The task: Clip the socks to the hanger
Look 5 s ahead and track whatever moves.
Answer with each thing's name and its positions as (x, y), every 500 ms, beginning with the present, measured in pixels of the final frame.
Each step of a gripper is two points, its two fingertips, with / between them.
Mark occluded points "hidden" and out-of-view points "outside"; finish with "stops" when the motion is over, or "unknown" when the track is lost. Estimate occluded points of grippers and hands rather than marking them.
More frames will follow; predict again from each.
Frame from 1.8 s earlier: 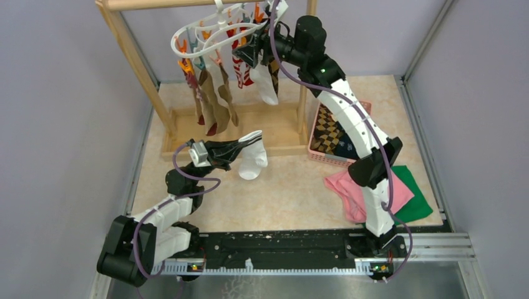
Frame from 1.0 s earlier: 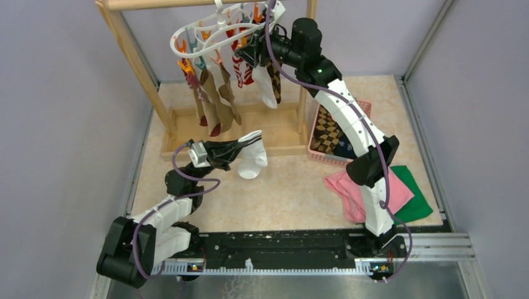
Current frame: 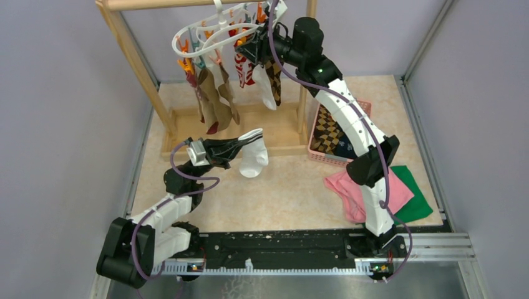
white sock with black stripes: (254, 154) (254, 154) (254, 151) (252, 135) (246, 105) (246, 102) (246, 98) (246, 95) stops
robot's left gripper: (248, 137)/(248, 137) (248, 137)/(248, 137) (247, 137)/(247, 137) (242, 115)/(242, 115) (240, 84)/(240, 84) (242, 76)/(242, 76) (239, 73)/(239, 73) (238, 69)/(238, 69) (241, 69)/(241, 69) (237, 71)/(237, 71) (239, 66)/(239, 66)

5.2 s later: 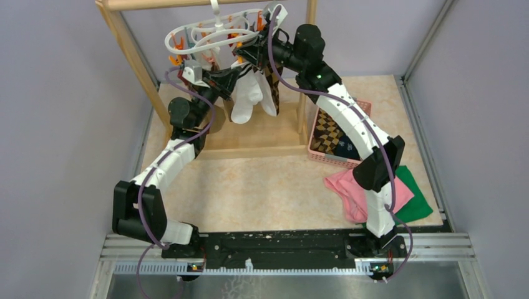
robot's left gripper: (239, 67)/(239, 67) (234, 63)/(234, 63) (234, 67)/(234, 67) (236, 68)/(236, 68) (236, 66)/(236, 66) (236, 65)/(236, 65) (233, 65)/(238, 67) (224, 88)/(236, 98) (203, 132)/(224, 148) (195, 122)/(218, 127) (169, 106)/(198, 110)
robot's right gripper: (234, 51)/(235, 49) (234, 51)/(236, 49) (236, 50)/(237, 48) (236, 50)/(238, 48) (235, 52)/(238, 48) (234, 60)/(242, 49) (246, 72)/(257, 56) (275, 106)/(293, 86) (322, 116)/(347, 116) (361, 97)/(388, 111) (369, 86)/(397, 101)

